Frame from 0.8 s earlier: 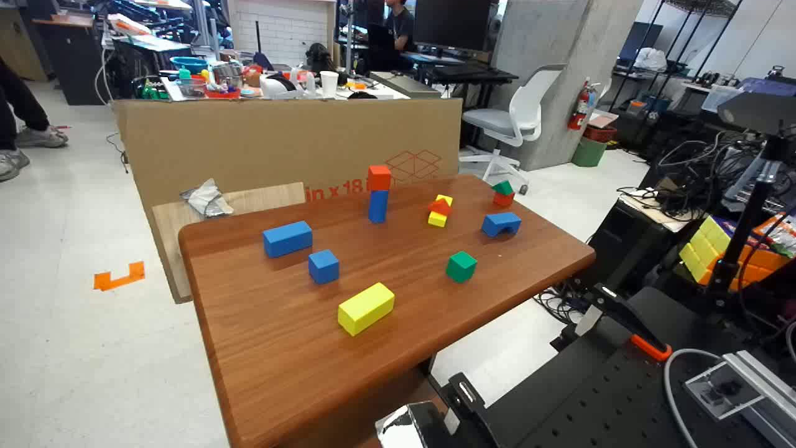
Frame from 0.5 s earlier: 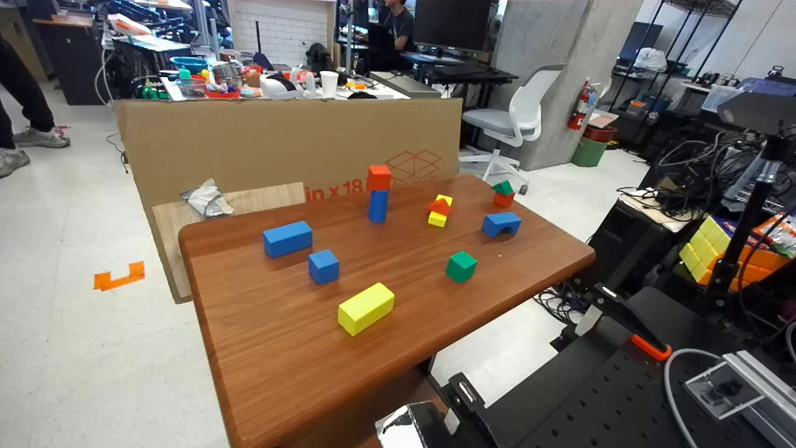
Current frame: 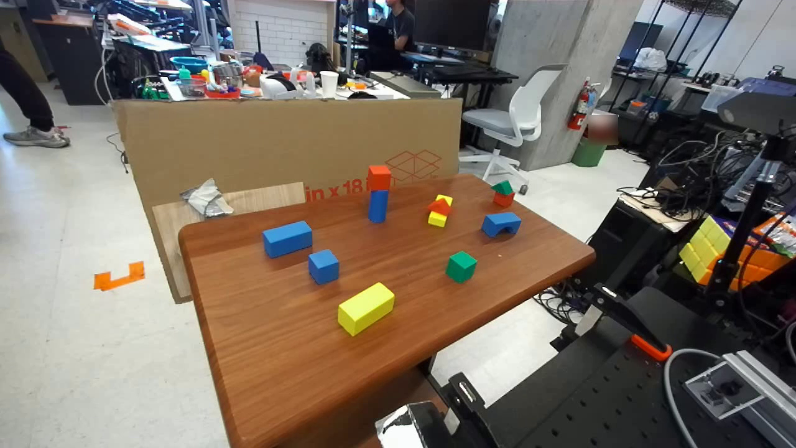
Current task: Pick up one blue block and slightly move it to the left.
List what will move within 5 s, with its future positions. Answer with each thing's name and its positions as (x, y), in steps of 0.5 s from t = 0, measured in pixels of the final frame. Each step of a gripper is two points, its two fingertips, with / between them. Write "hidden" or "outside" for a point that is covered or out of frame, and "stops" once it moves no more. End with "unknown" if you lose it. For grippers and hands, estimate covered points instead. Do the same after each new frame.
gripper: outside outside (636, 23)/(595, 1) (601, 64)/(560, 52) (570, 110)/(529, 105) (547, 152)/(508, 153) (545, 176)/(509, 185) (544, 192)/(508, 204) (536, 202)/(501, 215) (531, 209)/(496, 223) (523, 215)/(491, 229)

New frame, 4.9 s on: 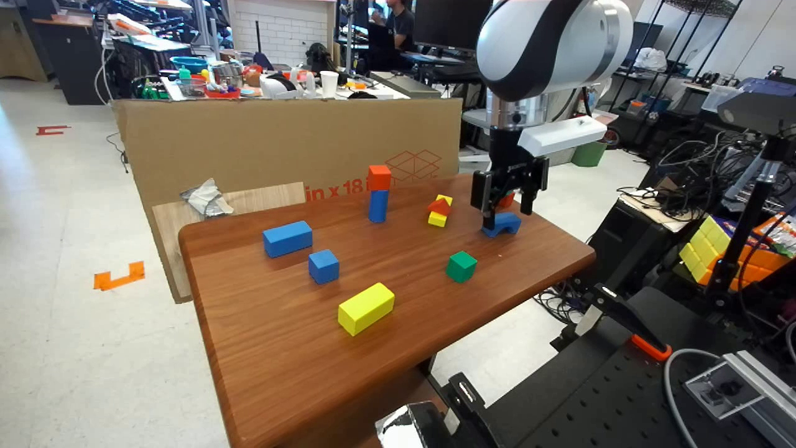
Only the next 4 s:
blue arch block: (501, 224) (495, 224) (478, 217) (456, 212) (433, 227) (418, 235) stops
gripper: (525, 214)/(491, 228) (510, 220)/(485, 231) (490, 212)/(465, 224) (471, 208)/(444, 221) (448, 222)/(421, 239) (429, 228)/(402, 247) (429, 232)/(400, 252) (446, 213)/(412, 238) (508, 156)/(478, 171)

